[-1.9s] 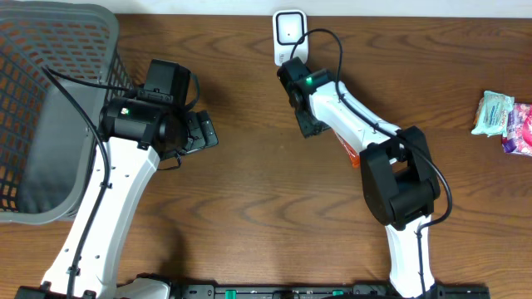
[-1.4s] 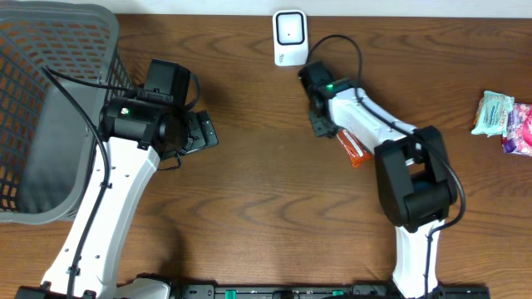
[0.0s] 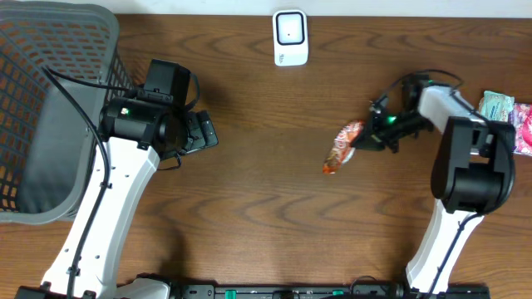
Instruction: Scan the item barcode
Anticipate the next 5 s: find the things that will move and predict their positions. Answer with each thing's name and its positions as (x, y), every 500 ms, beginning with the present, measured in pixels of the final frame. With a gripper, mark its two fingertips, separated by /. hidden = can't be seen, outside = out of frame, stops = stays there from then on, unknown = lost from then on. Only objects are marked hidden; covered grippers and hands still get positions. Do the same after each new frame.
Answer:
orange-red candy bar: (343, 147) (350, 149) (348, 153) (341, 148) (321, 86) (295, 39) (283, 32) (314, 47) (443, 77) (485, 107) hidden
robot's right gripper: (352, 146)/(352, 146) (353, 133)/(374, 140) (337, 151)/(355, 156) (344, 154)/(344, 154) (319, 91)/(319, 91) (297, 25)/(297, 25) (284, 30)/(284, 30) (319, 51)/(319, 51) (456, 69)/(456, 69) (502, 81)/(529, 100) (486, 62)/(521, 91)

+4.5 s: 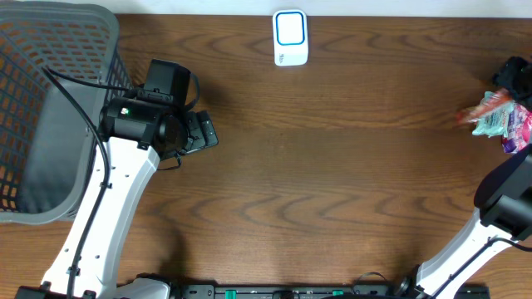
orange-red candy bar: (485, 107) hidden hidden hidden (432, 93) stops
robot's right gripper: (502, 81)/(529, 100) (486, 62)/(521, 91) (387, 76)/(435, 91) (363, 114)/(415, 119) (402, 161)/(456, 167) (406, 163)/(461, 171) (405, 188)/(460, 194) (407, 206)/(461, 212) (406, 206)/(461, 212) (410, 189)/(464, 196) (391, 177)/(443, 171)

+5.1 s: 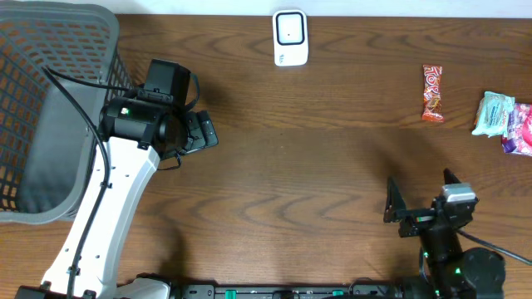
robot's left gripper: (162, 148)/(206, 135) (162, 148)/(206, 135) (162, 148)/(206, 135) (162, 148)/(206, 135) (162, 148)/(206, 135) (162, 148)/(206, 135) (162, 148)/(206, 135) (162, 148)/(206, 135) (162, 148)/(206, 135) (161, 156)/(204, 144) (162, 168)/(205, 167)
robot's right gripper: (390, 176)/(441, 169) (376, 172)/(424, 160) (383, 167)/(432, 157) (378, 172)/(424, 165) (391, 168)/(436, 169) stops

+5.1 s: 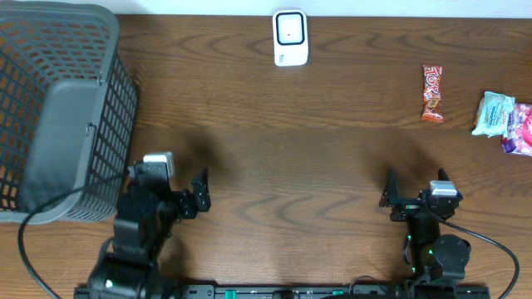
robot's left gripper: (162, 169)/(204, 170) (158, 167)/(199, 169) (144, 162)/(187, 164) (149, 169)/(191, 171) stops

